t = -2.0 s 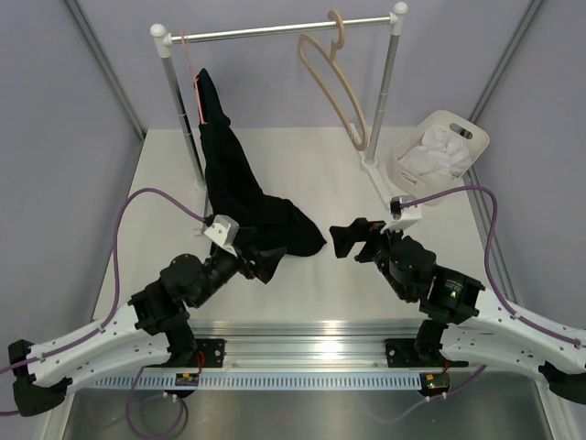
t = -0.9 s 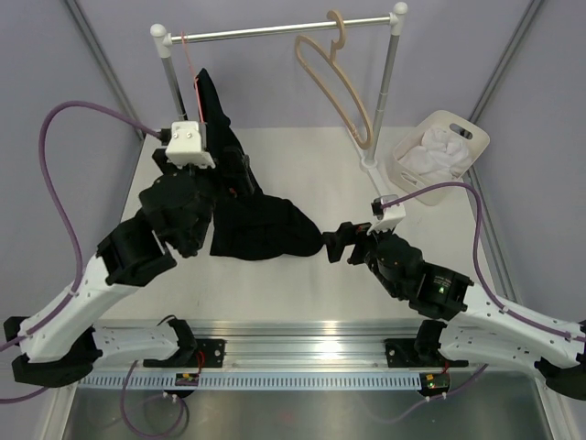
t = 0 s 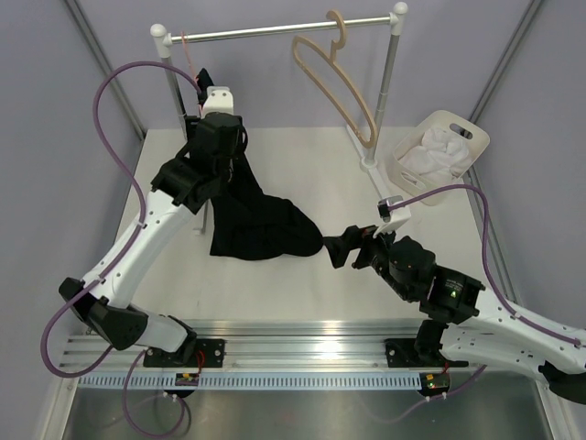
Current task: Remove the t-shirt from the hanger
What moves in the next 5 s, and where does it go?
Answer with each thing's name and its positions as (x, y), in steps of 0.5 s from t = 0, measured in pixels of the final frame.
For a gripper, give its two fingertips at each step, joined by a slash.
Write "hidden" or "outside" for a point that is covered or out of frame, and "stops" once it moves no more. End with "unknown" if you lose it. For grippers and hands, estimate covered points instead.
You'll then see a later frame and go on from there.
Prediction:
black t-shirt: (249, 197) (250, 197) (249, 195) (244, 188) (249, 209) (266, 247) (282, 275) (293, 286) stops
pink wire hanger: (201, 110) (206, 110) (210, 106) (210, 107) (233, 144) (272, 203) (295, 243) (301, 256) (303, 258) (305, 252) (306, 248)
robot's left gripper: (202, 143)/(227, 142) (209, 140)/(210, 140) (207, 136)/(208, 136) (201, 136)/(202, 136) (217, 166)/(218, 166) (237, 243)/(238, 244) (247, 279)/(247, 279) (247, 289)/(247, 289) (247, 290)/(247, 290) (246, 284)/(246, 285) (252, 279)/(252, 279)
robot's right gripper: (325, 238)/(355, 230) (324, 239)/(354, 230) (324, 239)/(354, 231) (323, 243)/(352, 232) (323, 251)/(350, 233) (327, 263)/(341, 226) (304, 258)/(318, 218) (279, 251)/(287, 221) (292, 260)/(305, 220) (298, 259)/(312, 218) (279, 254)/(295, 217)

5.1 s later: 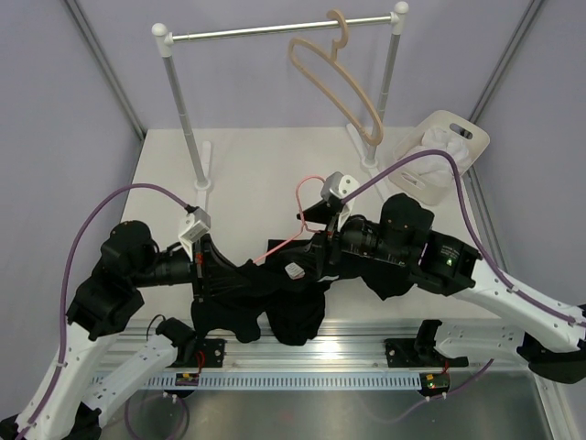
black t-shirt: (293, 286) (295, 284) (295, 284) (301, 286) (330, 286) (348, 288) (347, 282) (349, 273) (362, 278) (370, 292) (363, 296)
pink wire hanger: (307, 247) (307, 247) (309, 246) (323, 255) (369, 258) (398, 256) (398, 249) (406, 238) (403, 230) (359, 239) (326, 248)
robot's left gripper: (252, 278)/(252, 279) (251, 277)/(251, 277) (253, 274)/(254, 275) (255, 276)/(256, 280) (257, 253)/(255, 289) (261, 244)/(263, 274) (265, 249)/(265, 250) (254, 230)/(254, 230) (261, 235)/(266, 241) (245, 221)/(260, 250) (267, 225)/(276, 254)
robot's right gripper: (281, 251)/(297, 216) (318, 244)/(339, 212) (290, 239)/(304, 214) (293, 228)/(293, 228) (348, 229)/(348, 229) (370, 226)/(370, 225) (367, 217)/(367, 217) (421, 207)/(421, 207) (413, 196)/(413, 196) (332, 211)/(332, 211) (297, 222)/(297, 222)

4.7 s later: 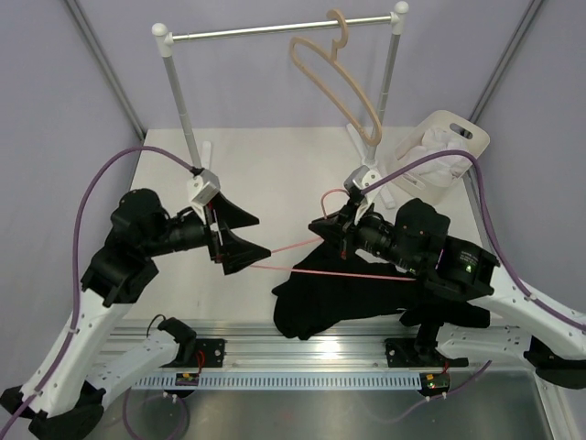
black t-shirt: (366, 296) (361, 296) (356, 297) (354, 297) (354, 297) (354, 297) (354, 297) (352, 292) (332, 248) (320, 225) (320, 228)
pink wire hanger: (334, 250) (319, 247) (303, 243) (296, 243) (290, 234) (272, 224) (258, 214) (243, 207) (225, 197) (218, 186) (228, 155)
robot's left gripper: (259, 221)/(270, 251) (271, 229)/(278, 256) (282, 249)/(282, 249) (282, 225)/(287, 249) (290, 232)/(290, 233) (275, 220)/(275, 220) (257, 213)/(257, 213) (240, 203)/(240, 203) (212, 193)/(212, 193) (223, 182)/(223, 182) (223, 135)/(223, 135)
robot's right gripper: (311, 223)/(311, 223) (288, 218)/(288, 218) (279, 216)/(280, 216) (276, 216)/(276, 216) (272, 217)/(282, 206) (297, 220)/(325, 200) (335, 262)/(363, 248) (318, 292)/(341, 282) (328, 189)/(328, 189) (325, 235)/(344, 232) (314, 230)/(344, 225)

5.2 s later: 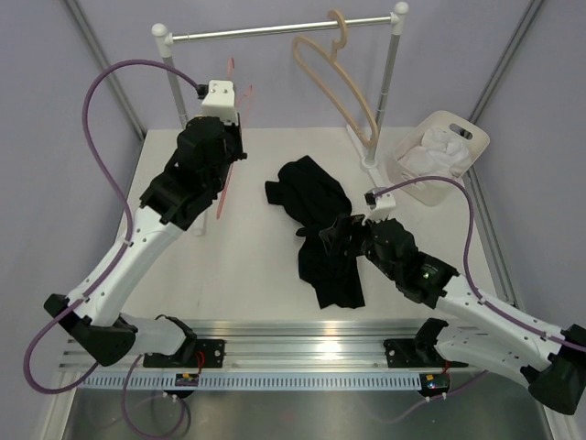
black t-shirt: (320, 228) (320, 228) (320, 228) (320, 228) (320, 228) (320, 228) (320, 228) (320, 228) (318, 228) (366, 232) (443, 184)
pink wire hanger: (233, 137) (219, 112) (218, 98) (218, 91) (226, 99) (235, 95) (232, 90) (235, 90) stops
robot's left gripper: (232, 126)/(233, 126) (219, 103)/(219, 103) (216, 91)/(216, 91) (220, 78)/(220, 78) (219, 89)/(224, 90) (196, 96)/(235, 98) (184, 154)/(220, 162) (247, 228)/(275, 236) (242, 234)/(267, 238) stops
robot's right gripper: (322, 231)/(350, 227) (344, 235)/(370, 230) (346, 237)/(372, 232) (350, 238)/(375, 233) (349, 239)/(374, 234) (343, 241)/(370, 235) (323, 246)/(352, 241) (317, 237)/(347, 233) (316, 240)/(326, 239) (387, 198)/(399, 202) (474, 114)/(488, 121)

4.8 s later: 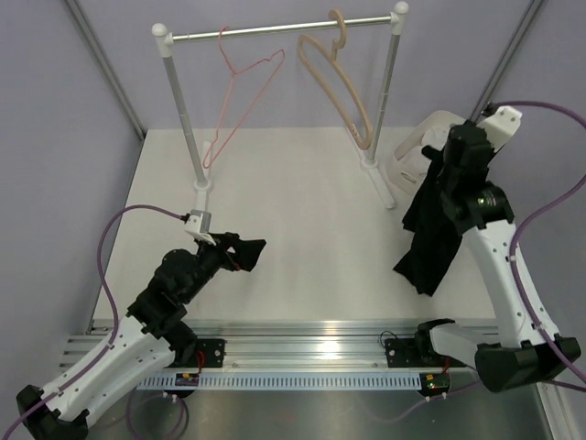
black t-shirt: (437, 218) (456, 116) (473, 115) (476, 82) (452, 133) (447, 143) (445, 145) (444, 147) stops
robot's right gripper: (461, 146)/(474, 153) (508, 41)/(524, 49) (523, 28)/(537, 35) outside (473, 84)/(483, 89) (441, 124)/(450, 129) (424, 135)/(444, 151) (451, 108)/(475, 127) (489, 110)/(509, 131) (474, 128)/(485, 137) (469, 127)/(470, 127)

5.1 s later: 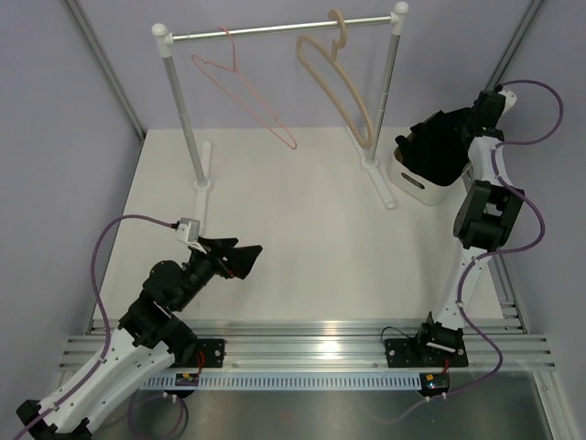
robot's right gripper: (463, 127)/(464, 127) (448, 142)/(451, 145) (440, 138)/(459, 155) (443, 112)/(469, 127) (411, 138)/(436, 147) (419, 151)/(431, 155) (438, 153)/(447, 158) (430, 157)/(448, 167) (435, 142)/(460, 156) (409, 151)/(438, 165) (366, 216)/(393, 221)

